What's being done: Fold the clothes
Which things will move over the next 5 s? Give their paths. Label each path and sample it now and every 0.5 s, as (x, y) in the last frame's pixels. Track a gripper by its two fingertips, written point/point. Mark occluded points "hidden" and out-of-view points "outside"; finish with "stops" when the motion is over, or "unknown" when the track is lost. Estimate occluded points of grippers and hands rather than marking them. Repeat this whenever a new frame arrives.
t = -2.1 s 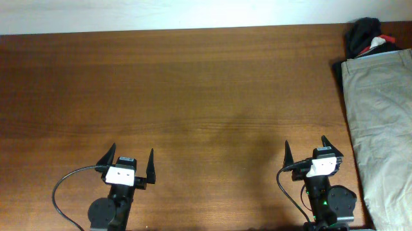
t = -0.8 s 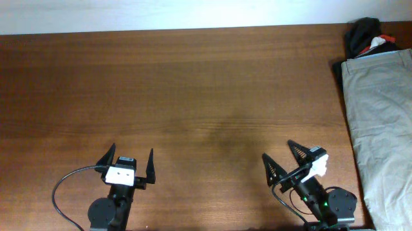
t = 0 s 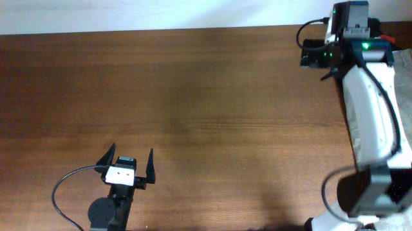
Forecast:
khaki shorts: (385, 138) (385, 138) (386, 138) (388, 138) (386, 138) (385, 138) (385, 138) (385, 135) (372, 131) (188, 118) (188, 122)
robot's right gripper: (309, 55)/(345, 56) (340, 85)/(370, 87) (346, 87)/(360, 88) (365, 77)/(365, 77) (351, 62)/(368, 66) (338, 72)/(352, 74) (349, 72)/(367, 76) (361, 76)/(361, 76) (341, 41)/(341, 41) (141, 86)/(172, 78) (226, 83)/(259, 86)

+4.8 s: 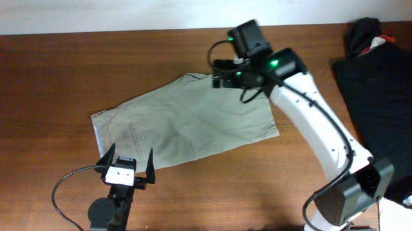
khaki shorts: (188, 122) (188, 122) (188, 122) (188, 122) (188, 121) (203, 111) stops
robot's right gripper: (216, 77)/(248, 79) (226, 82)/(258, 85) (226, 66)/(258, 66) (243, 73)/(266, 75) (252, 76)/(253, 76) (269, 58)/(269, 58) (268, 70)/(297, 75) (262, 85)/(290, 95) (272, 81)/(303, 92) (273, 80)/(304, 92) (285, 76)/(313, 84)

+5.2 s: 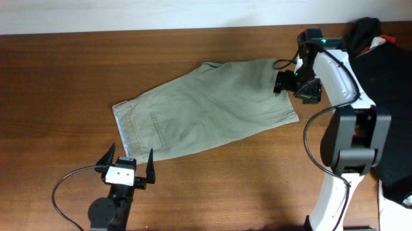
khaki shorts: (206, 110) (205, 110) (203, 108) (200, 107) (200, 107) (201, 107) (201, 107) (201, 116) (198, 115) (192, 113) (202, 117)
robot's left gripper: (115, 144)/(151, 149) (115, 144)/(151, 149) (115, 144)/(151, 148) (143, 144)/(173, 161) (161, 123)/(187, 135) (146, 151)/(167, 149) (139, 167)/(164, 161) (149, 162)/(149, 162) (116, 114)/(116, 114) (110, 103)/(110, 103) (139, 135)/(139, 135)
robot's right gripper: (276, 95)/(302, 102) (273, 114)/(297, 121) (272, 103)/(272, 103) (283, 82)/(283, 82) (285, 82)/(285, 82) (285, 84)/(285, 84) (285, 84)/(285, 84) (286, 88)/(286, 88) (282, 28)/(282, 28) (257, 44)/(257, 45) (282, 75)/(282, 75)

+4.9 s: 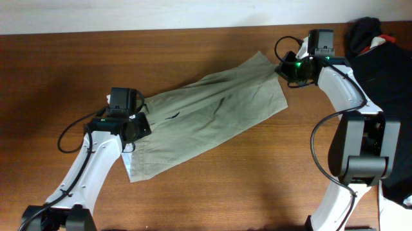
khaki shorts: (200, 116) (207, 122) (211, 127) (209, 126) (212, 124) (219, 127) (223, 130) (227, 130) (231, 129) (233, 129) (227, 129)
robot's left gripper: (135, 128)/(136, 128) (151, 162)/(151, 162) (132, 175)/(160, 164) (153, 150)/(153, 150) (131, 105)/(133, 105) (174, 141)/(174, 141) (137, 133)/(159, 128) (126, 134)/(159, 126) (126, 135)/(159, 126) (126, 135)/(159, 126) (139, 148)/(169, 140)
robot's right gripper: (278, 70)/(278, 70) (297, 92)/(297, 92) (292, 80)/(305, 85) (262, 101)/(262, 101) (300, 142)/(300, 143) (270, 132)/(270, 132) (293, 106)/(317, 119) (283, 126)/(305, 134) (329, 121)/(330, 121) (225, 111)/(226, 111) (233, 108)/(264, 105)

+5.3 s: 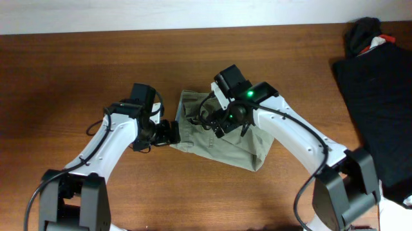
khaki shorts: (224, 130) (222, 129) (210, 120) (199, 117) (204, 122) (210, 122) (214, 120) (218, 123) (221, 123) (229, 121) (202, 105)
robot's left gripper: (152, 144)/(180, 139) (176, 141)/(186, 140) (128, 123)/(128, 123) (126, 97)/(126, 97) (207, 111)/(207, 111) (240, 113)/(244, 115) (179, 97)/(189, 98) (180, 110)/(187, 110) (153, 125)/(180, 118) (183, 135)/(207, 131) (190, 114)/(190, 114)
robot's right gripper: (215, 127)/(241, 113) (227, 126)/(232, 123) (290, 128)/(308, 129) (246, 128)/(251, 128) (233, 134)/(235, 135) (266, 117)/(267, 118) (253, 103)/(253, 103) (261, 141)/(261, 141) (267, 102)/(295, 108) stops

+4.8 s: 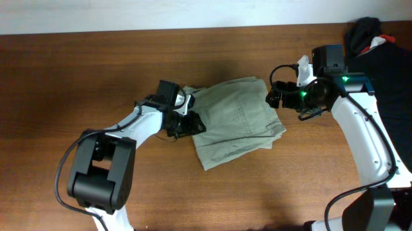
khaki shorts: (234, 120) (150, 87) (52, 77) (50, 84) (49, 69) stops
robot's left gripper: (195, 132)/(208, 130) (95, 95)/(95, 95) (68, 109)/(68, 107) (48, 119)/(48, 119) (55, 97)/(55, 97) (37, 108)/(51, 84) (40, 77)/(53, 54) stops
robot's right gripper: (267, 99)/(295, 105) (267, 99)/(295, 105) (267, 99)/(295, 105) (267, 99)/(295, 105) (267, 99)/(295, 105) (267, 99)/(295, 105) (267, 99)/(295, 105) (307, 110)/(347, 108) (295, 137)/(329, 134) (295, 135)/(327, 135) (291, 139)/(323, 140)

